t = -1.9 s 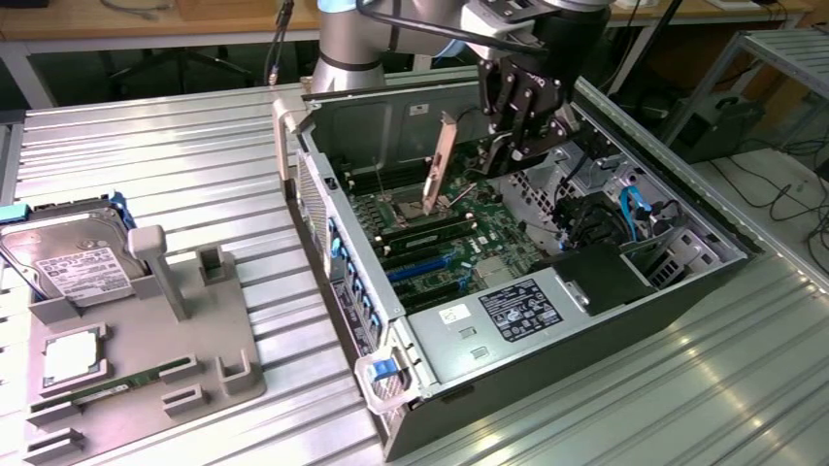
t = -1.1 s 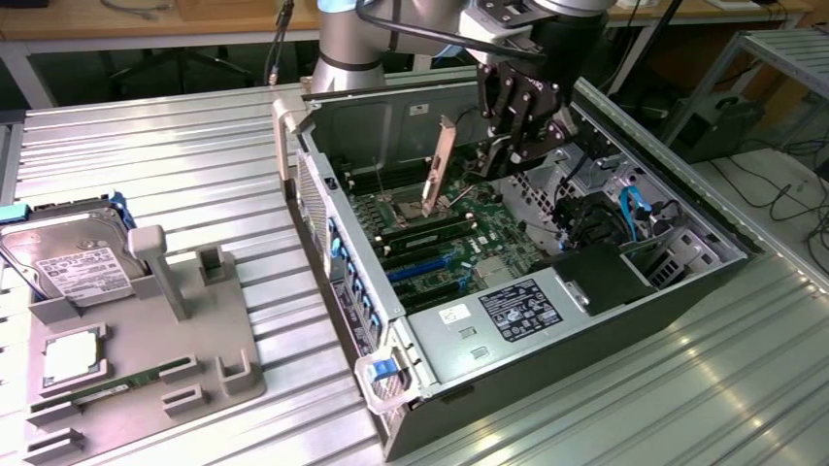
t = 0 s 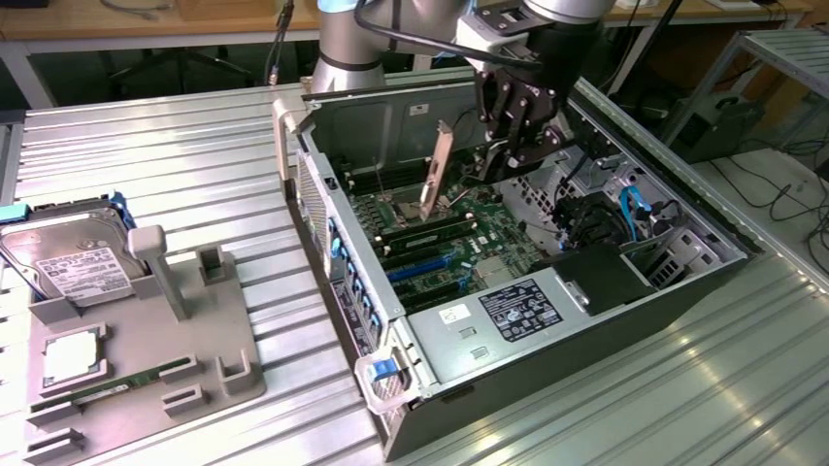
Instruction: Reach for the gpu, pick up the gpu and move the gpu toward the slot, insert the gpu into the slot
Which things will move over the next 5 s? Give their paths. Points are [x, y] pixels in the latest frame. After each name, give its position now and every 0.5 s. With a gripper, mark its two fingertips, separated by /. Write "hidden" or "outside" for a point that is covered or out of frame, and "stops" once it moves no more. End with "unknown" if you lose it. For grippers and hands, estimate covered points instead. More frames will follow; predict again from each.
graphics card with metal bracket: [483, 168] [482, 170] [478, 173] [475, 175] [469, 180] [464, 184] [460, 188] [459, 190] [457, 194] [456, 197] [454, 200]
gripper: [494, 165]/[503, 175] [491, 168]/[501, 178] [491, 168]/[500, 179] [487, 171]/[497, 181] [483, 176]/[492, 187] [478, 179]/[487, 190] [475, 184]/[483, 195] [473, 187]/[482, 197] [472, 189]/[481, 200] stops

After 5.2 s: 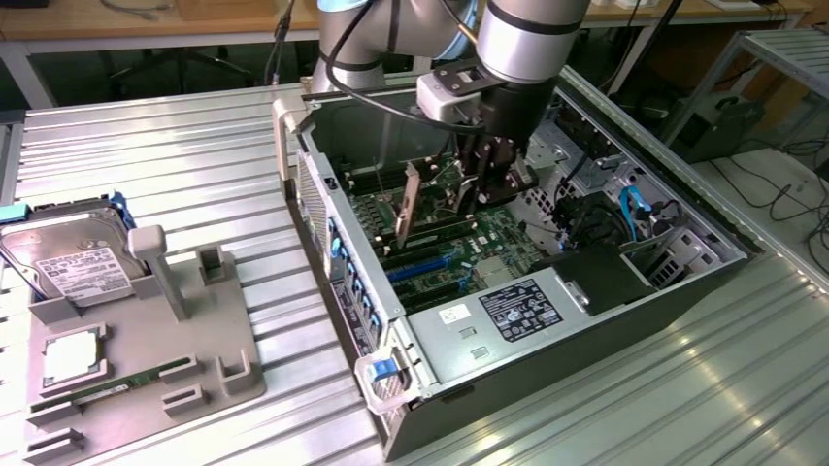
graphics card with metal bracket: [453, 202] [453, 205] [452, 208] [451, 214] [450, 219] [448, 224] [443, 227] [437, 229] [430, 231] stops
gripper: [469, 197]/[477, 208] [467, 201]/[475, 211] [466, 203]/[474, 214] [466, 207]/[474, 218] [466, 213]/[474, 223] [464, 218]/[472, 229] [462, 222]/[469, 232] [454, 225]/[460, 236] [446, 231]/[452, 242] stops

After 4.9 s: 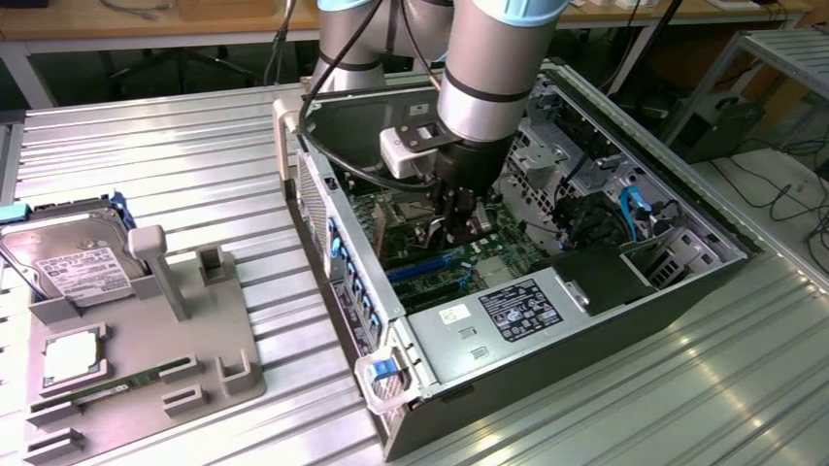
graphics card with metal bracket: [425, 233] [420, 235] [417, 236] [416, 238] [414, 241] [414, 245] [413, 247] [412, 248] stops
gripper: [440, 235]/[447, 246] [434, 237]/[440, 248] [435, 237]/[441, 248] [433, 239]/[439, 250] [429, 243]/[435, 254] [428, 247]/[434, 258] stops

